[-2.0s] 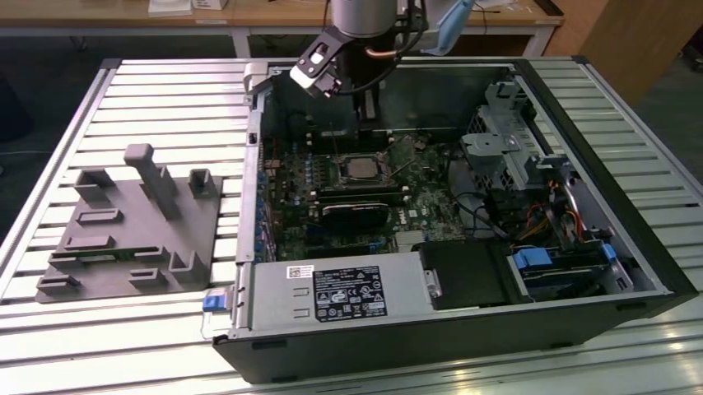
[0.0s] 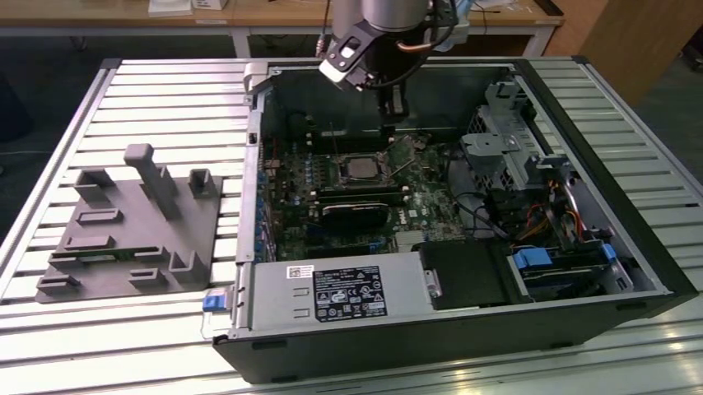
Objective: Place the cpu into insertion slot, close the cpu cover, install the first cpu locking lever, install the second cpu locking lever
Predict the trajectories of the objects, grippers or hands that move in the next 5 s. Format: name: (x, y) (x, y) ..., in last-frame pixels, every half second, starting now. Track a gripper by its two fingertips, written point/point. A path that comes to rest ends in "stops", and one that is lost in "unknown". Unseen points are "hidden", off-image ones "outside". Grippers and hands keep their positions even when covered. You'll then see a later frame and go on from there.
gripper: (386, 140)/(386, 140) (400, 139)/(399, 139) (412, 139)/(412, 138) (420, 139)/(420, 138) (424, 141)/(423, 141) (423, 145)/(423, 145) (422, 149)/(422, 149) (421, 153)/(421, 152) (420, 154)/(420, 154) (417, 154)/(417, 154) (409, 155)/(409, 155)

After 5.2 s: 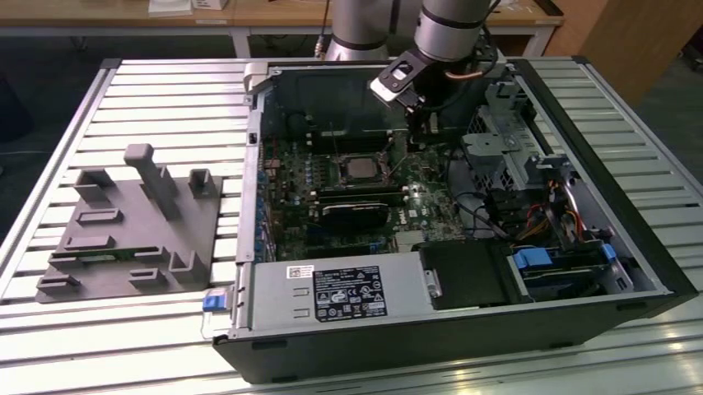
metal cpu locking lever: (398, 166) (394, 165) (391, 164) (388, 164) (384, 164) (381, 165) (378, 165) (376, 166) stops
gripper: (409, 155)/(409, 155) (407, 155)/(406, 155) (399, 155)/(399, 155) (390, 155)/(390, 155) (381, 155)/(381, 155) (374, 156)/(374, 156) (371, 159)/(371, 158) (369, 162)/(369, 162) stops

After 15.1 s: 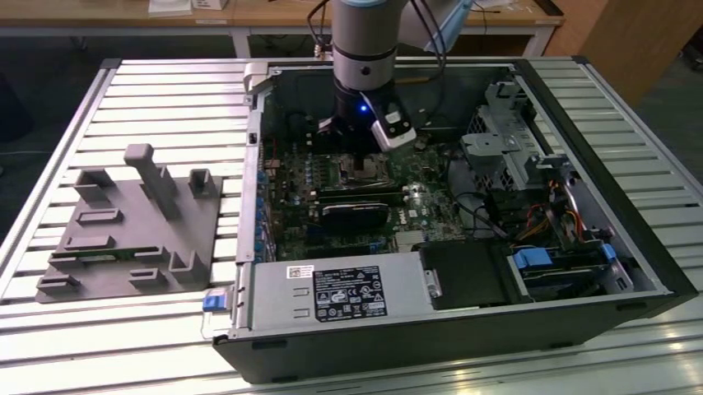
gripper: (359, 171)/(358, 171) (353, 172)/(353, 172) (349, 174)/(349, 174) (346, 175)/(346, 175) (345, 177)/(345, 177) (345, 177)/(345, 177) (346, 177)/(346, 177) (347, 177)/(347, 177) (347, 174)/(347, 174) (348, 171)/(348, 171) (356, 171)/(355, 171)

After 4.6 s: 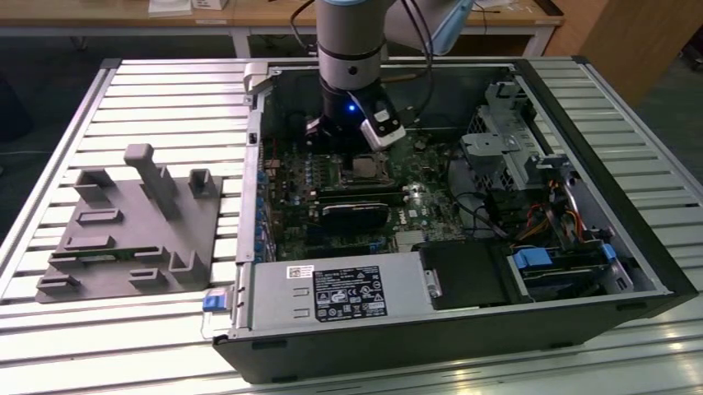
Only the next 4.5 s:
gripper: (349, 171)/(349, 171) (357, 171)/(357, 171) (361, 170)/(360, 170) (361, 166)/(361, 166) (364, 165)/(363, 165) stops

